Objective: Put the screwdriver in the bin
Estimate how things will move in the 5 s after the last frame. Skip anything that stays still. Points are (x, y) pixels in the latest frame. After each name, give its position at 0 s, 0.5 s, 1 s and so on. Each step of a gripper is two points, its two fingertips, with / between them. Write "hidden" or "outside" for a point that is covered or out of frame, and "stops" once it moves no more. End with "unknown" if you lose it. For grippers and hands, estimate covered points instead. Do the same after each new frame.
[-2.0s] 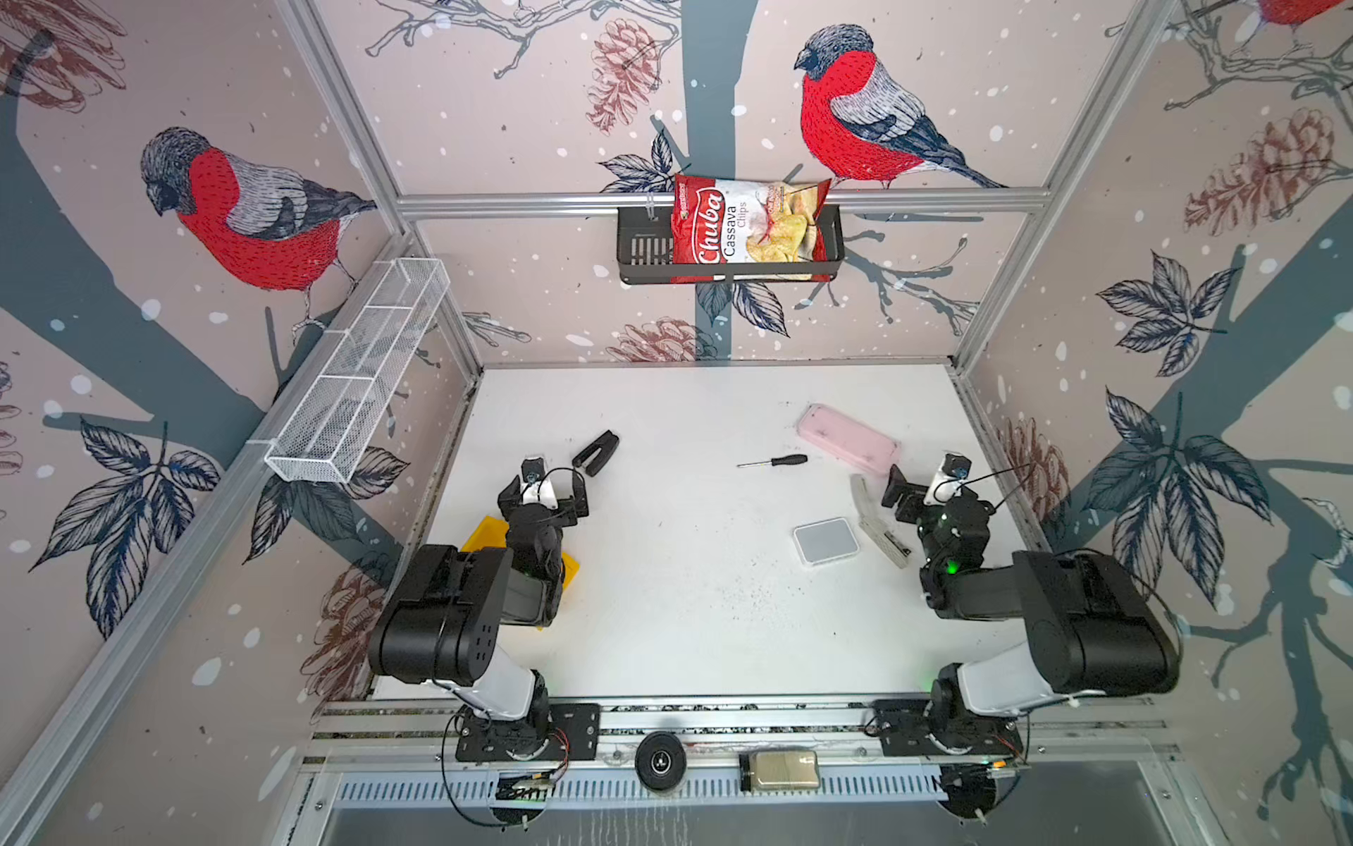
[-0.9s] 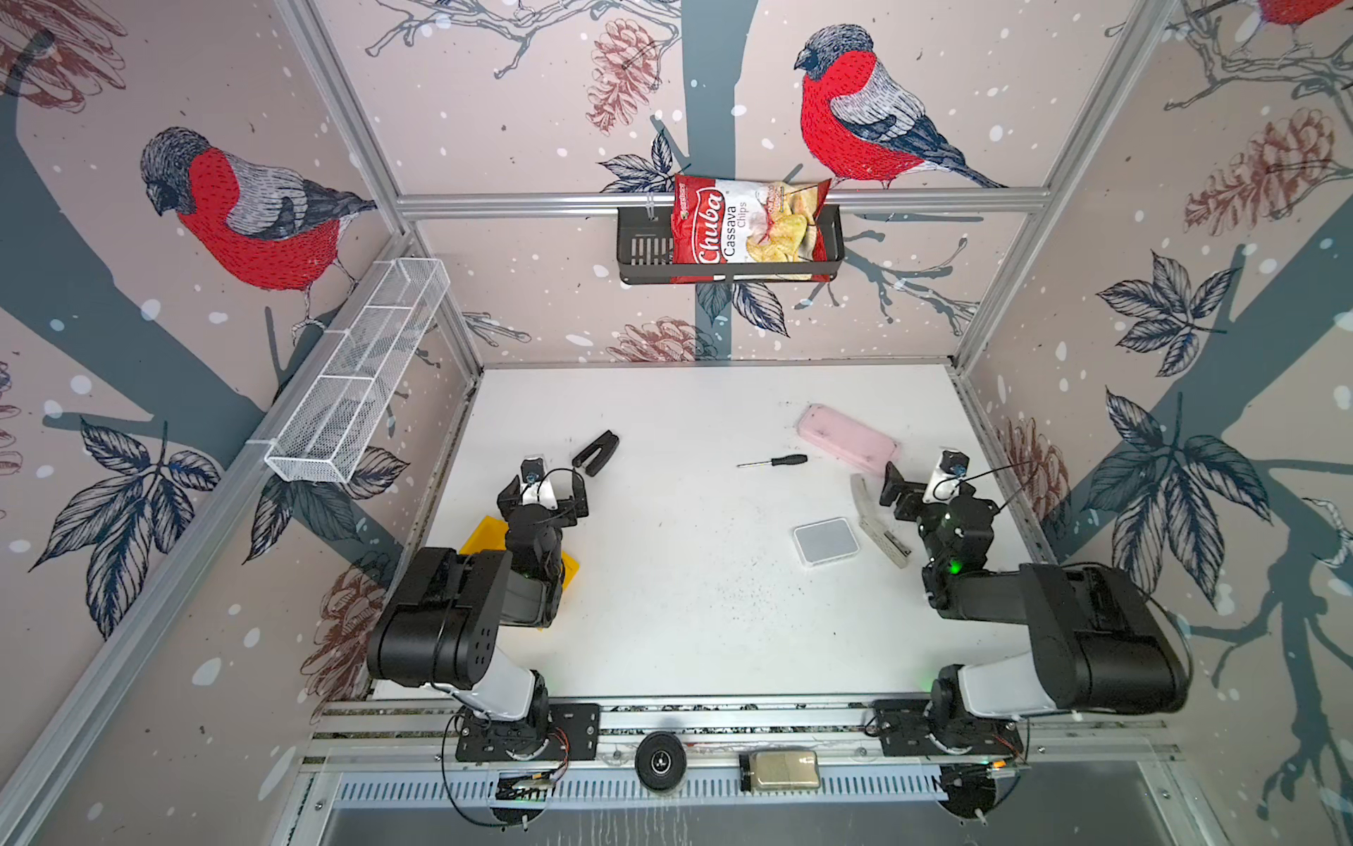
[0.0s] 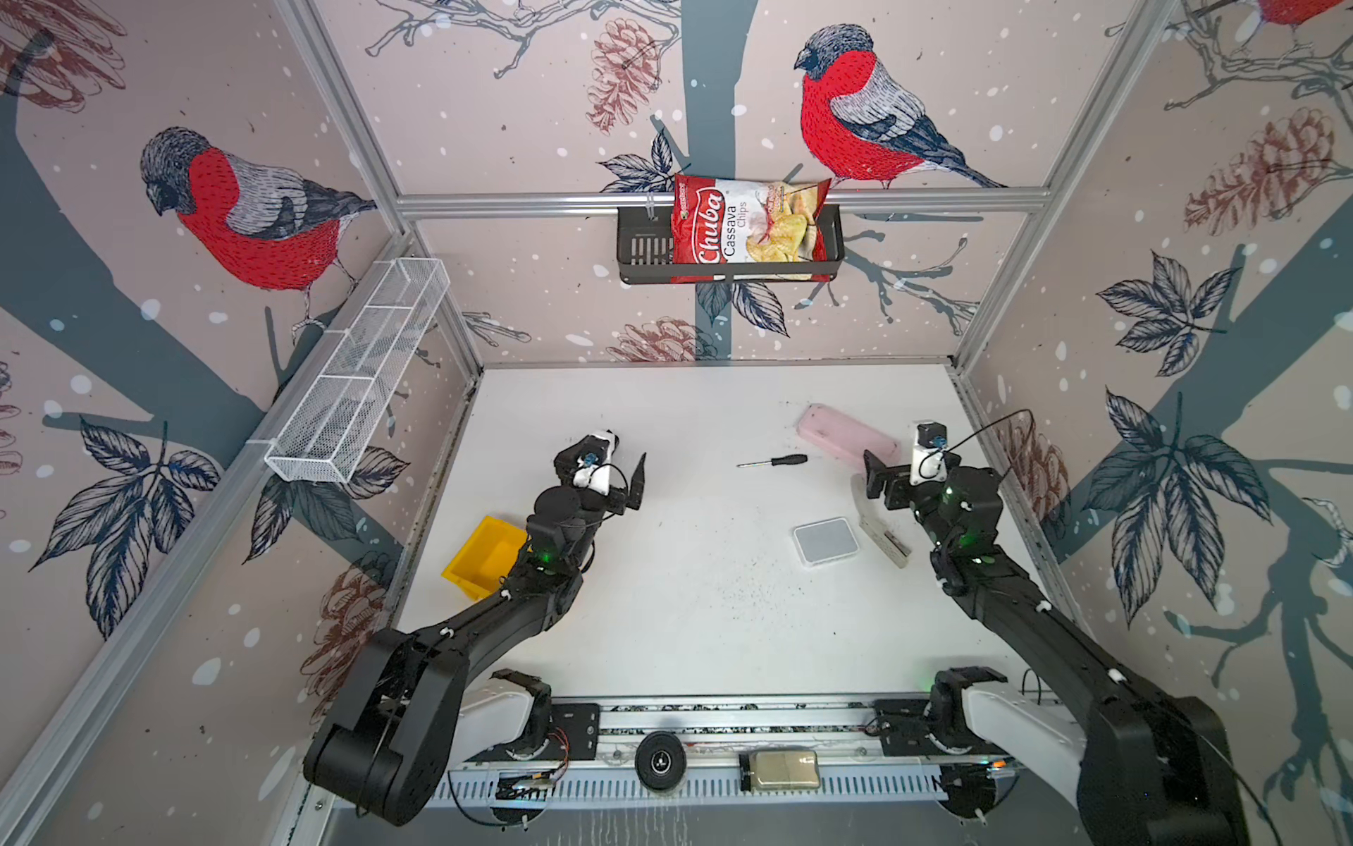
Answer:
black-handled screwdriver: (776, 461) (776, 461) (776, 461) (776, 461) (776, 461) (774, 461) (775, 459) (772, 455) (757, 448) (719, 448) (684, 457)
left gripper: (586, 438)/(645, 453) (679, 470)/(725, 505) (700, 505)/(738, 544) (684, 509)/(724, 545) (679, 511)/(719, 547) (679, 512)/(719, 548) (679, 512)/(719, 548) (672, 507)/(715, 541) (657, 490)/(705, 516) (642, 471)/(690, 476) (655, 466)/(686, 470)
right gripper: (865, 450)/(913, 457) (816, 455)/(850, 455) (778, 463)/(803, 480) (774, 461)/(795, 485) (774, 461)/(793, 482) (780, 461)/(790, 474) (780, 461)/(789, 472) (777, 458)/(785, 469) (762, 452)/(770, 464) (725, 455)/(732, 467) (693, 465)/(700, 476)

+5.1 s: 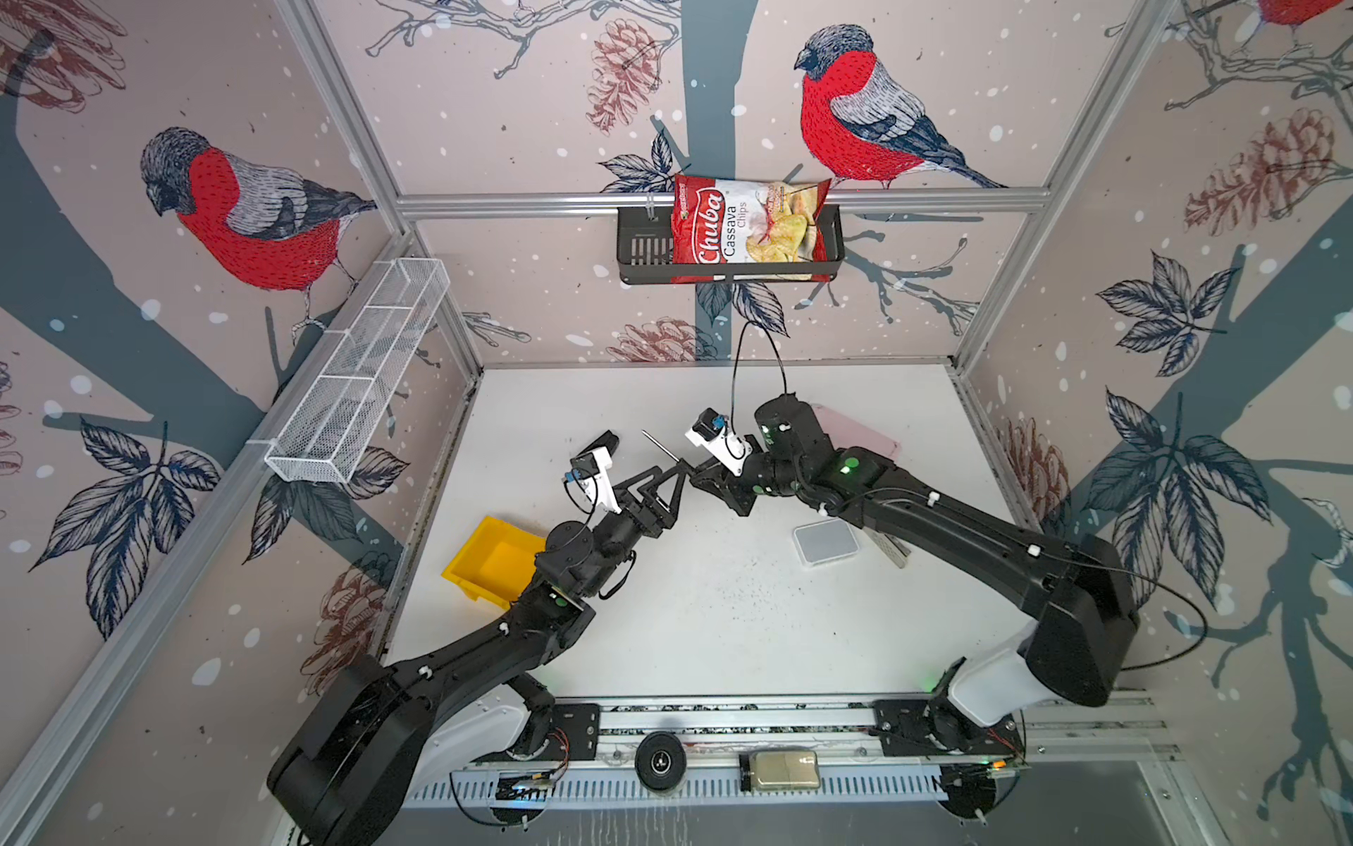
black-handled screwdriver: (674, 459) (666, 461) (666, 461) (654, 462) (624, 466) (594, 470) (542, 511) (519, 544) (516, 565) stops
left gripper: (660, 465)/(685, 470) (672, 461)/(679, 465) (672, 461)/(679, 465) (660, 462)/(666, 466) (629, 465)/(635, 469) (598, 467)/(605, 472) (546, 511)/(553, 515) (523, 546)/(530, 550) (520, 565)/(526, 569) stops
right gripper: (685, 467)/(691, 478) (679, 472)/(683, 482) (679, 472)/(683, 482) (676, 471)/(677, 488) (670, 468)/(662, 503) (664, 465)/(647, 518) (638, 494)/(616, 544) (628, 508)/(609, 557) stops

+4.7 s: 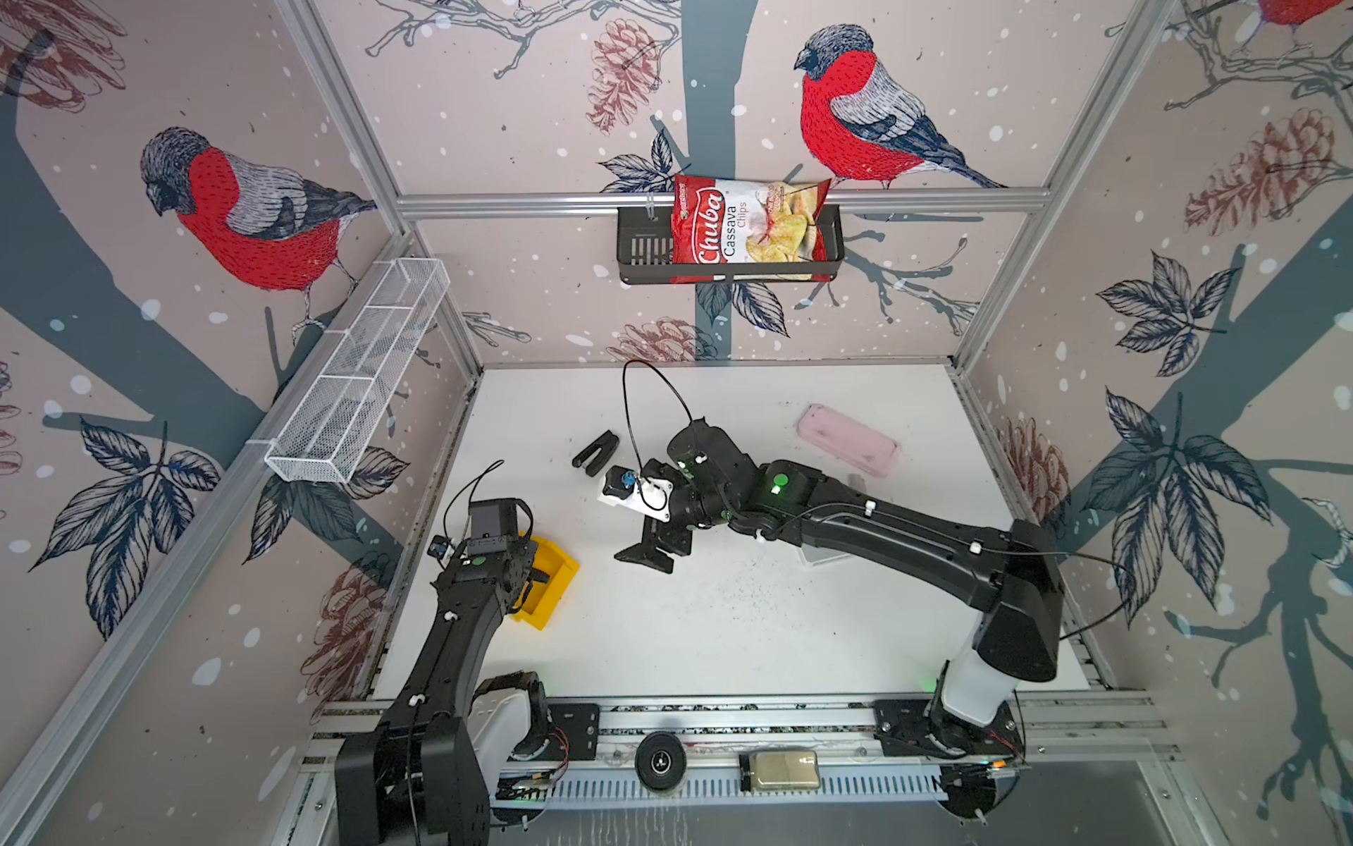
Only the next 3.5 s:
left gripper: (516, 565)/(528, 575) (514, 558)/(528, 582) (514, 540)/(531, 563) (516, 497)/(542, 514) (523, 465)/(562, 481) (520, 472)/(581, 472) (514, 480)/(579, 476) (512, 480)/(578, 474)
right gripper: (632, 510)/(613, 556) (632, 510)/(613, 556) (635, 504)/(616, 551) (663, 475)/(640, 519) (730, 436)/(728, 461) (827, 425)/(871, 434) (901, 472)/(951, 478) (898, 467)/(948, 475)

